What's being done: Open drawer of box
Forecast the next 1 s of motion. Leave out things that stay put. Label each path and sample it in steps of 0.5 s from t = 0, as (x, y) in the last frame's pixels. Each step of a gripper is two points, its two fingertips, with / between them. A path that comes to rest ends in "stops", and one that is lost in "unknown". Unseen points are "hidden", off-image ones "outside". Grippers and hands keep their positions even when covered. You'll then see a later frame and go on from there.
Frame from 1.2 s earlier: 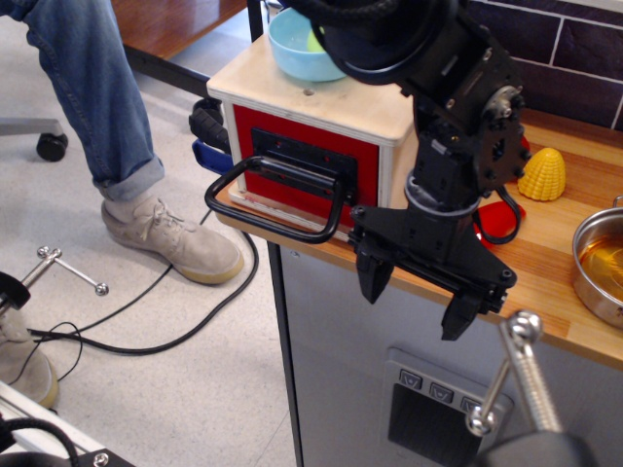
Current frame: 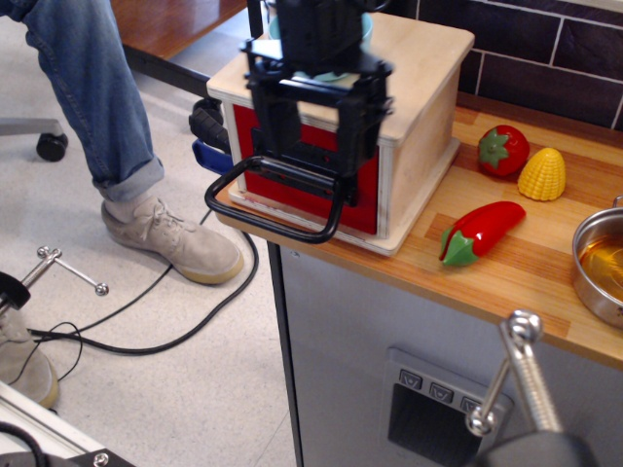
black robot gripper: (281, 155)/(352, 176) (254, 186)/(319, 215) (241, 201)/(303, 232)

